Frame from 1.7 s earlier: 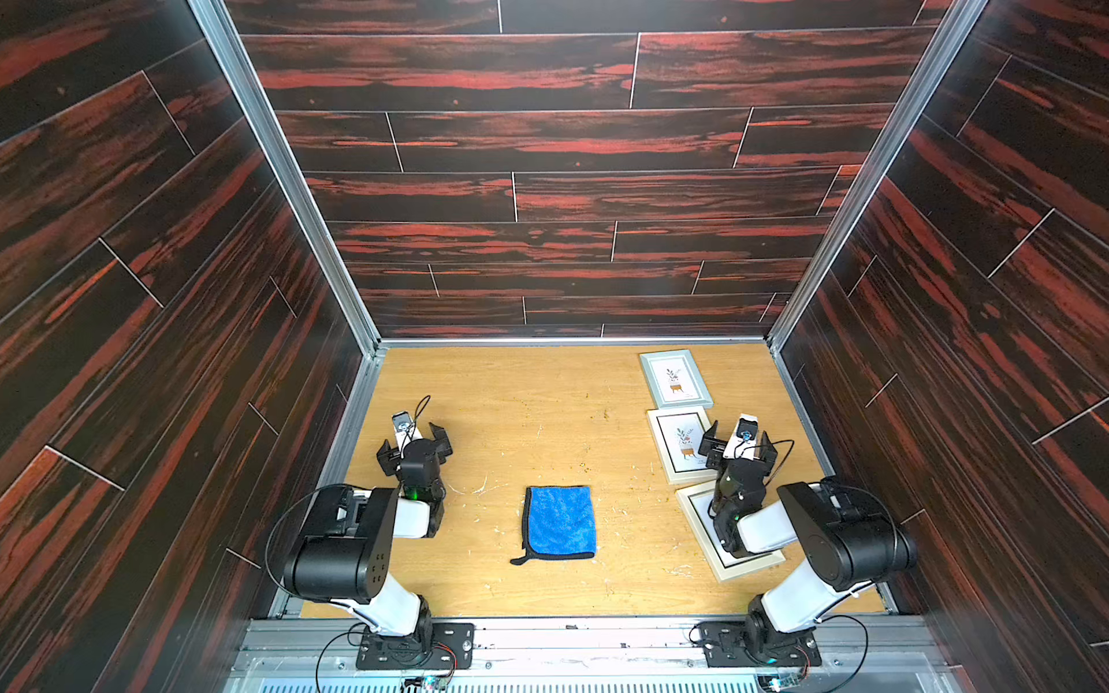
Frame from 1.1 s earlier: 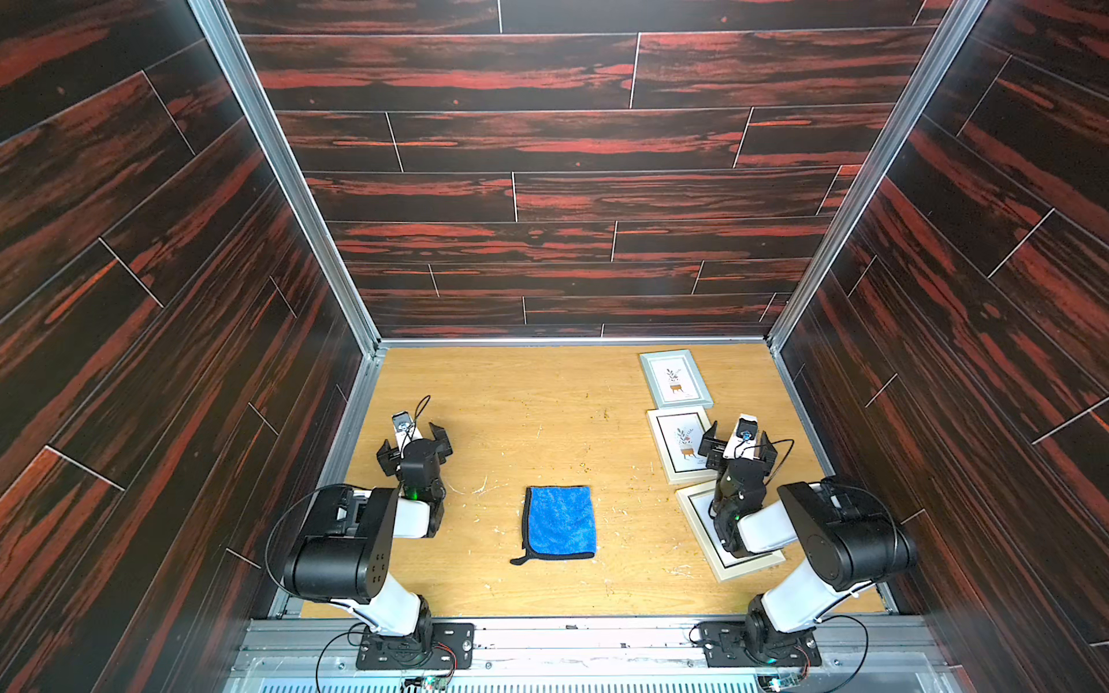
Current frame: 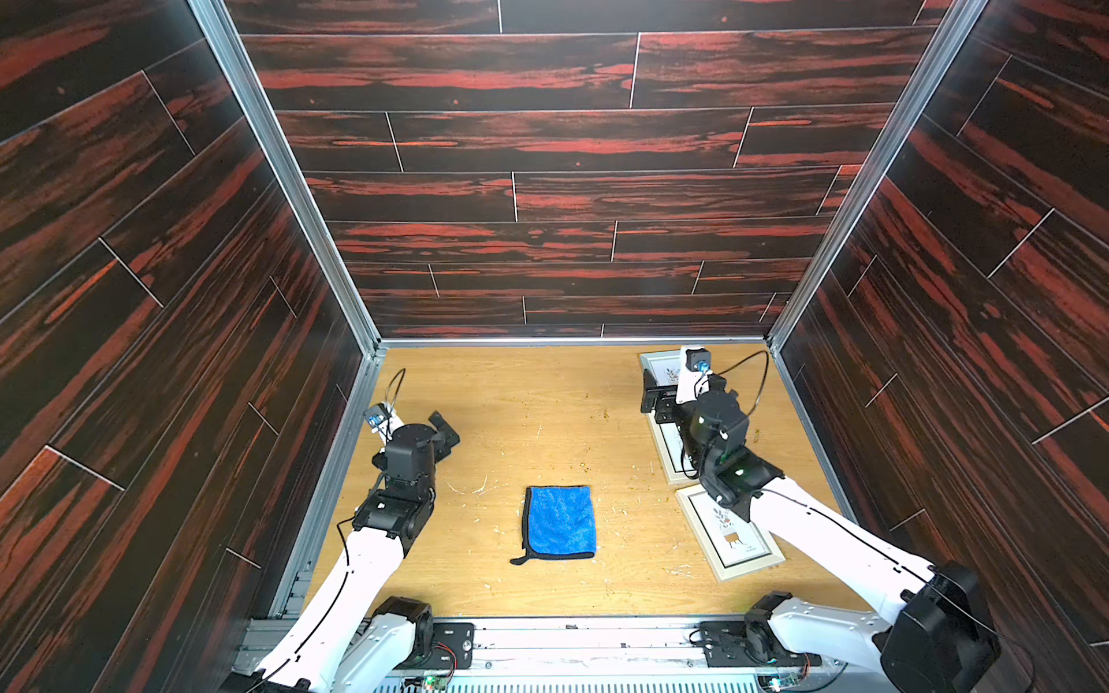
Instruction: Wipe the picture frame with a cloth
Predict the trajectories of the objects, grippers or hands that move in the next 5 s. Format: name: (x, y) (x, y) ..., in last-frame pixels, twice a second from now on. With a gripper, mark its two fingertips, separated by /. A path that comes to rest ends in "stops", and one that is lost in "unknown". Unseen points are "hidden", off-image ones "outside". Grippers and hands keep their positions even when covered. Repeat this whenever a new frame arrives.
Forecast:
blue cloth: (558, 523) (558, 523) (558, 523) (558, 523) (580, 469) (610, 404) (666, 383) (644, 386) (592, 409) (580, 452) (592, 460)
light blue picture frame: (674, 378) (674, 378) (674, 378) (674, 378) (674, 378) (674, 378) (674, 378) (655, 381) (601, 407) (580, 456) (576, 459)
robot's left gripper: (398, 441)/(437, 415) (429, 460)/(469, 439) (443, 479)/(484, 463) (438, 478)/(479, 461) (436, 474)/(477, 457) (451, 464)/(491, 449) (461, 460)/(500, 447) (463, 457)/(502, 442) (456, 457)/(496, 442) (485, 457)/(515, 447) (523, 457)/(549, 450)
robot's right gripper: (646, 372)/(693, 368) (658, 412)/(696, 416) (558, 503)/(591, 484) (542, 532)/(570, 514) (557, 512)/(558, 511) (615, 392)/(617, 392) (671, 380)/(673, 380) (642, 380)/(644, 381) (585, 410)/(587, 410) (582, 447)/(584, 447) (607, 449)/(608, 449)

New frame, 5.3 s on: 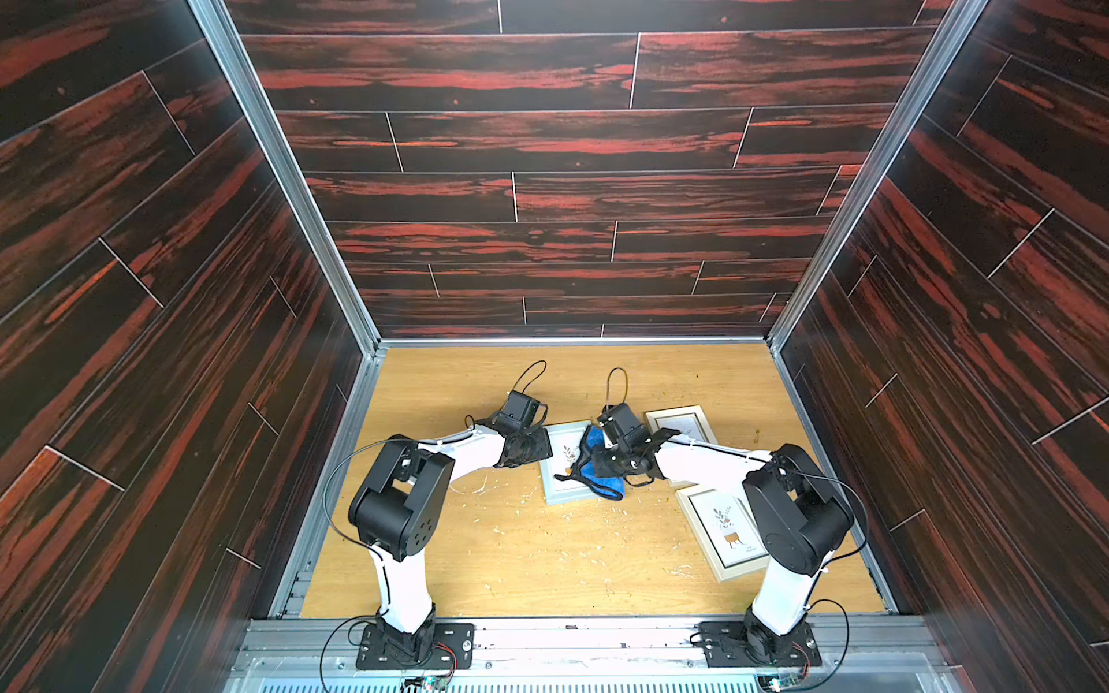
blue cloth: (600, 464) (594, 473) (579, 478) (581, 456) (582, 457) (587, 474) (587, 462) (583, 446) (574, 440) (556, 436) (559, 435)
robot's left gripper: (529, 454)/(551, 448) (516, 469)/(538, 464) (522, 493)/(541, 490) (528, 490)/(540, 488) (533, 486)/(543, 484) stops
robot's right gripper: (596, 465)/(598, 465) (591, 471)/(592, 471) (575, 481)/(576, 480) (579, 464)/(581, 463) (581, 451)/(582, 450) (584, 458)/(586, 458) (585, 467)/(587, 467) (581, 450)/(583, 450) (574, 437)/(576, 437) (561, 433)/(563, 433) (556, 433)/(558, 433)

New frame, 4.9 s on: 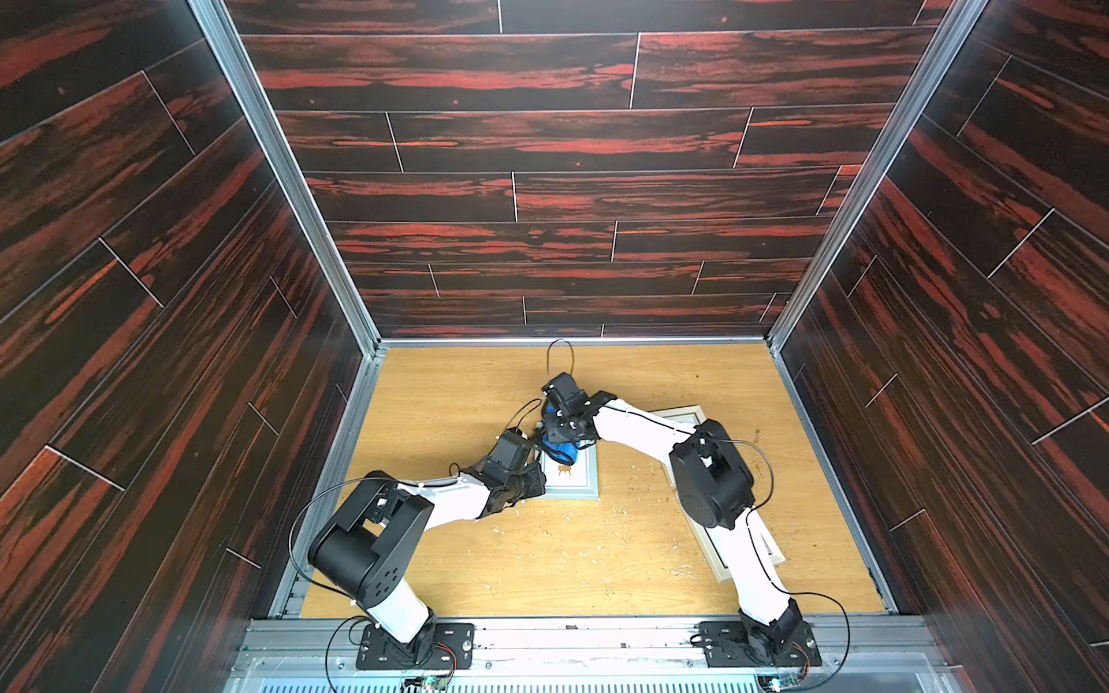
blue cloth: (560, 435) (559, 435) (555, 436) (566, 436) (575, 441) (575, 461) (578, 462) (576, 472) (573, 479) (578, 477) (567, 483)
robot's right gripper: (559, 431)/(560, 431) (555, 429)/(557, 429) (569, 431)/(571, 431) (570, 433)/(571, 433) (572, 437)/(574, 437) (576, 465)/(578, 465) (578, 466)/(580, 466) (579, 461)/(581, 461) (578, 473)/(580, 472) (579, 475)/(581, 475) (570, 481)/(571, 480)

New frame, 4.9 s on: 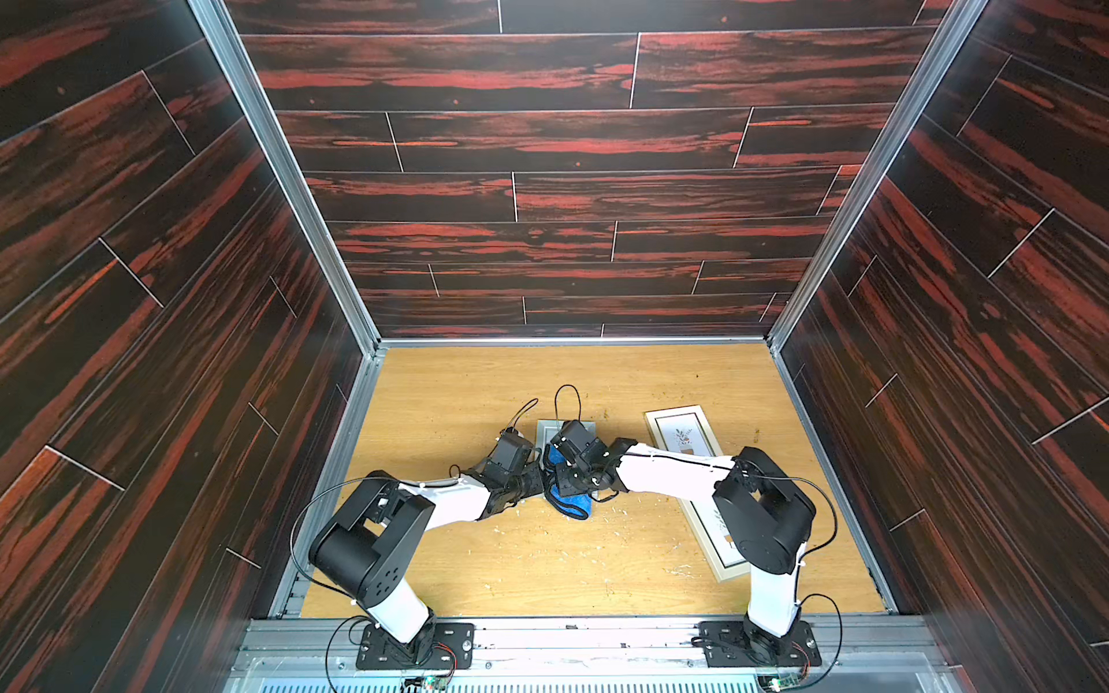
blue cloth: (568, 483) (563, 483) (562, 472) (561, 461) (563, 450) (572, 440) (557, 437) (571, 440) (594, 444) (583, 463) (577, 471)
robot's right gripper: (565, 482)/(566, 482) (558, 483)/(560, 483) (572, 478)/(574, 478) (564, 446)/(566, 446) (558, 436)/(560, 436) (559, 442)/(561, 442) (550, 430)/(551, 430) (595, 420)/(596, 420) (576, 455)/(577, 454) (564, 463)/(566, 462) (602, 452)/(604, 452)

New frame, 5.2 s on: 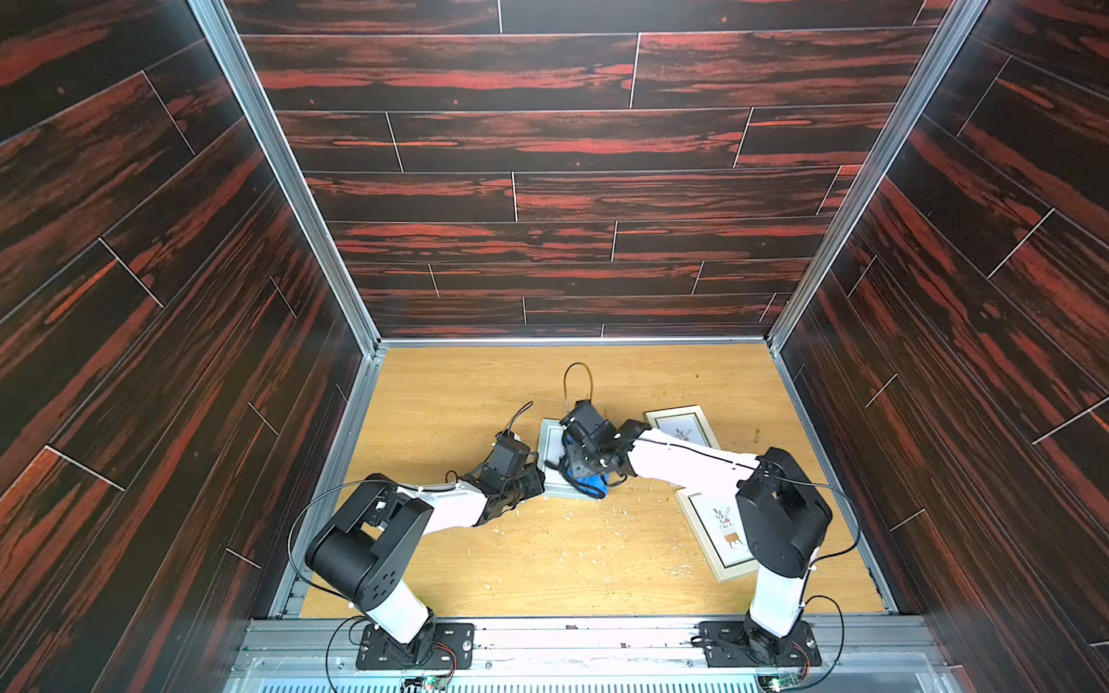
blue cloth: (582, 468) (593, 444) (591, 447) (589, 450) (587, 456) (583, 477) (573, 480) (571, 479) (582, 465) (584, 452) (586, 440)
robot's right gripper: (583, 459)/(585, 459) (593, 437)/(595, 437) (593, 449)/(595, 448) (591, 465)/(592, 465) (585, 445)/(586, 445) (583, 476)/(585, 476) (578, 476)/(580, 476) (572, 474)/(574, 474) (578, 450)/(579, 450) stops

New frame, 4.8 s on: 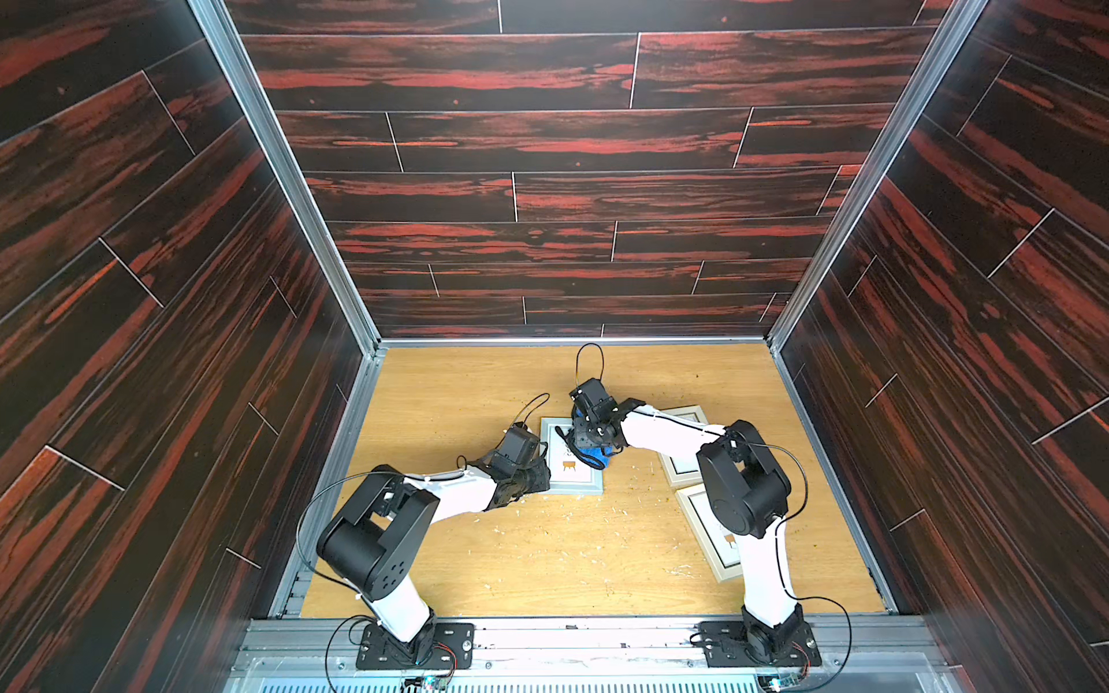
blue cloth: (589, 442) (580, 438) (568, 461) (574, 444) (563, 444) (565, 442) (573, 450) (581, 459) (583, 468) (593, 473) (586, 477)
robot's right gripper: (588, 436)/(590, 436) (580, 432)/(582, 432) (567, 459)/(569, 459) (575, 443)/(577, 443) (563, 441)/(564, 441) (555, 441)/(557, 441) (578, 474)/(580, 474) (582, 468)/(584, 468) (587, 458)/(589, 458) (593, 471)/(594, 471) (589, 477)/(591, 476)

